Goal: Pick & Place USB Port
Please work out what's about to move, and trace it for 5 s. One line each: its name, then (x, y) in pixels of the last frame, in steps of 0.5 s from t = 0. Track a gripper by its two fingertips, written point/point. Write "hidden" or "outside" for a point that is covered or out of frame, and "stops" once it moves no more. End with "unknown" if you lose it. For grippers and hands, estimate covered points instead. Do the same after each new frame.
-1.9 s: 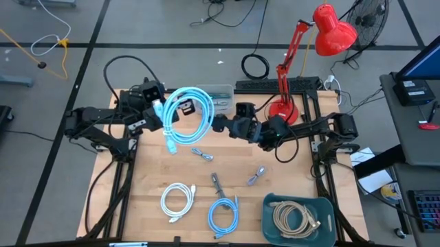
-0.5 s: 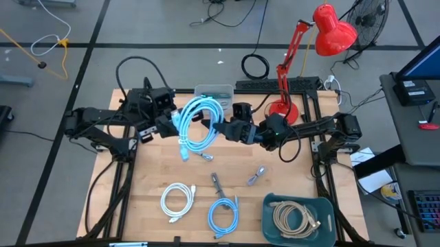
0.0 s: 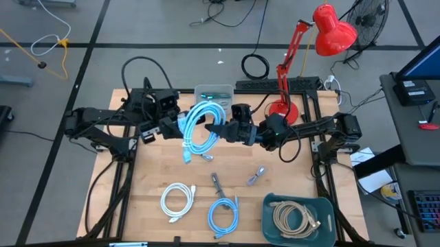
light blue coiled cable: (203, 128) (201, 127) (224, 151) (248, 175) (281, 215) (310, 225) (282, 216) (283, 218) (283, 216) (284, 203) (289, 196)
robot's left gripper: (186, 136)/(183, 137) (186, 128)/(177, 131) (169, 108)/(160, 114) (173, 113)/(169, 119) (182, 118)/(179, 123) (198, 134)/(196, 139) (210, 164)/(209, 170) (209, 172)/(207, 178) stops
robot's right gripper: (210, 127)/(207, 126) (209, 127)/(208, 127) (215, 147)/(213, 147) (251, 170)/(250, 169) (286, 207)/(286, 207) (314, 219)/(315, 218) (289, 210)/(289, 210) (286, 214)/(287, 214) (294, 213)/(294, 213) (292, 209)/(293, 209) (300, 179)/(300, 177)

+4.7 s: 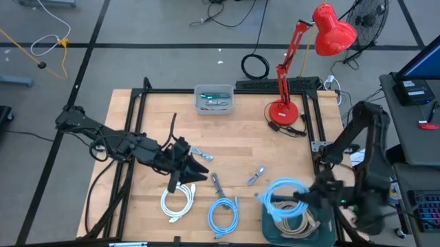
light blue coiled cable: (285, 198) (291, 194) (298, 189) (301, 189) (293, 205) (295, 209) (299, 208) hidden hidden hidden (313, 209)
teal plastic bin: (298, 220) (298, 220) (298, 220) (298, 220) (296, 224) (291, 225) (291, 222) (291, 209) (291, 201) stops
beige coiled cable: (294, 219) (294, 219) (294, 219) (294, 219) (291, 221) (284, 230) (284, 231) (286, 213) (286, 201) (285, 200) (284, 198)
robot's left gripper: (209, 173)/(208, 179) (210, 170)/(209, 176) (211, 160)/(212, 165) (224, 173)/(226, 177) (232, 186)/(234, 189) (231, 186)/(233, 190) (232, 185)/(234, 189) (232, 185)/(234, 189) (234, 180)/(236, 183) stops
robot's right gripper: (293, 195)/(293, 194) (299, 182)/(299, 180) (302, 184)/(302, 183) (302, 185)/(302, 185) (296, 209)/(295, 208) (294, 204)/(293, 203) (300, 207)/(299, 206) (308, 198)/(307, 197) (309, 203)/(308, 202) (312, 205)/(311, 204) (314, 208)/(313, 206)

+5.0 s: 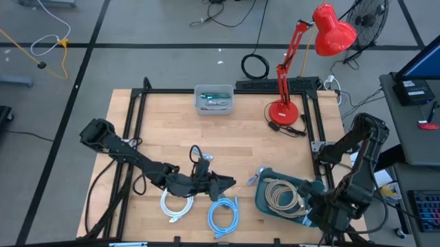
light blue coiled cable: (313, 209) (312, 209) (310, 208) (308, 207) (294, 202) (294, 202) (294, 202) (294, 203) (296, 208) (299, 215) (301, 220)
teal plastic bin: (291, 198) (291, 197) (291, 197) (291, 197) (291, 197) (291, 197) (291, 197) (291, 198) (294, 204) (297, 213) (299, 219)
beige coiled cable: (284, 198) (284, 198) (285, 198) (285, 198) (285, 198) (285, 198) (285, 198) (285, 200) (286, 206) (289, 214) (291, 220)
robot's left gripper: (234, 179)/(236, 182) (234, 179)/(236, 183) (234, 180)/(236, 183) (234, 180)/(236, 183) (234, 179)/(237, 182) (237, 179)/(239, 183) (239, 192)/(239, 197) (237, 183)/(235, 188) (228, 170)/(225, 175) stops
robot's right gripper: (314, 208)/(313, 206) (311, 207)/(310, 206) (312, 205)/(309, 202) (311, 203)/(303, 195) (291, 188)/(285, 179) (260, 159)/(260, 158) (269, 146)/(269, 146) (274, 164)/(274, 164) (277, 178)/(277, 178) (276, 192)/(276, 192) (287, 174)/(287, 174)

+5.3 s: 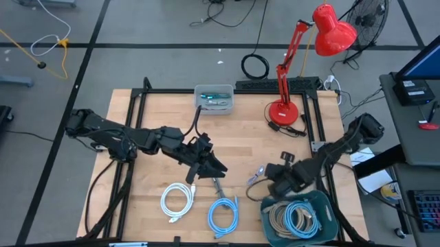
robot's left gripper: (227, 170)/(225, 176) (225, 176)/(223, 182) (224, 177)/(222, 183) (224, 178)/(222, 183) (225, 175)/(223, 181) (225, 175)/(223, 181) (226, 170)/(225, 176) (224, 165)/(224, 169) (192, 148)/(195, 154) (195, 154)/(195, 161) (201, 147)/(201, 154)
robot's right gripper: (275, 171)/(275, 171) (274, 189)/(274, 189) (275, 213)/(275, 213) (271, 204)/(271, 204) (267, 198)/(267, 198) (271, 195)/(271, 194) (269, 175)/(269, 175) (271, 163)/(271, 163) (255, 150)/(255, 150) (258, 145)/(258, 145) (263, 138)/(263, 138)

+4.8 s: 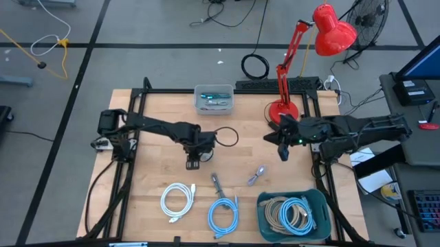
small pale blue USB cable: (202, 154) (202, 151) (202, 148) (203, 142) (206, 120) (208, 99) hidden hidden (212, 106) stops
robot's left gripper: (195, 152)/(195, 159) (202, 150)/(202, 157) (199, 154)/(199, 158) (207, 138)/(207, 139) (206, 92)/(206, 92) (210, 86)/(210, 86) (214, 105)/(214, 105) (213, 103)/(214, 106) (222, 92)/(224, 97) (236, 123)/(237, 128) (231, 169)/(232, 176)
robot's right gripper: (263, 138)/(263, 138) (263, 138)/(263, 138) (261, 136)/(261, 136) (261, 136)/(261, 136) (261, 136)/(261, 136) (261, 132)/(261, 132) (260, 132)/(260, 132) (259, 131)/(259, 131) (259, 136)/(259, 136) (261, 138)/(261, 138) (268, 162)/(268, 158)

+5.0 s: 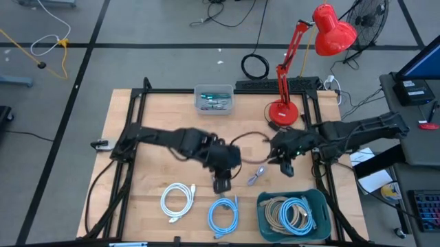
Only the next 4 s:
small lavender USB cable: (256, 176) (256, 176) (256, 176) (256, 176) (256, 173) (251, 165) (246, 156) (239, 115) (226, 87)
robot's left gripper: (231, 169)/(232, 176) (221, 175)/(223, 182) (220, 178)/(222, 185) (217, 179)/(219, 187) (217, 177)/(220, 185) (217, 176)/(220, 184) (210, 165)/(214, 171) (192, 146)/(198, 151) (191, 156)/(197, 160)
robot's right gripper: (268, 162)/(268, 158) (264, 179)/(262, 170) (259, 179)/(257, 173) (262, 175)/(261, 169) (263, 176)/(262, 171) (255, 169)/(255, 168) (244, 154)/(244, 153) (233, 118)/(234, 117) (229, 87)/(229, 86)

